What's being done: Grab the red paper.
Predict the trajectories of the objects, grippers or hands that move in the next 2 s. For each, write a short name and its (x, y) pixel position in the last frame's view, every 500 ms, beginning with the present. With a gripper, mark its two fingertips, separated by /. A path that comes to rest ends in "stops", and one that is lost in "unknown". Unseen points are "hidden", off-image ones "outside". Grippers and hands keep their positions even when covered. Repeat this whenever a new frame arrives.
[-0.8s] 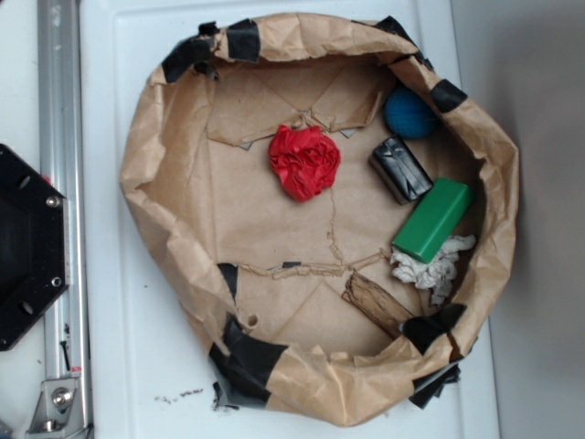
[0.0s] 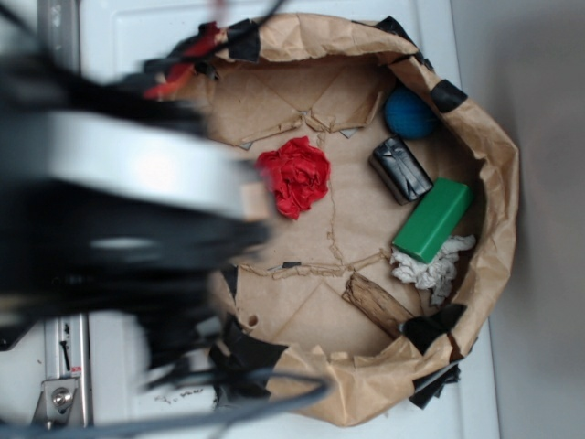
crumpled red paper: (294, 176) hidden hidden (269, 179) (244, 183)
robot's right gripper: (162, 151)/(171, 278) (271, 133)/(293, 244) (288, 129)/(305, 232) (305, 111)/(307, 191) (279, 135)/(281, 191)

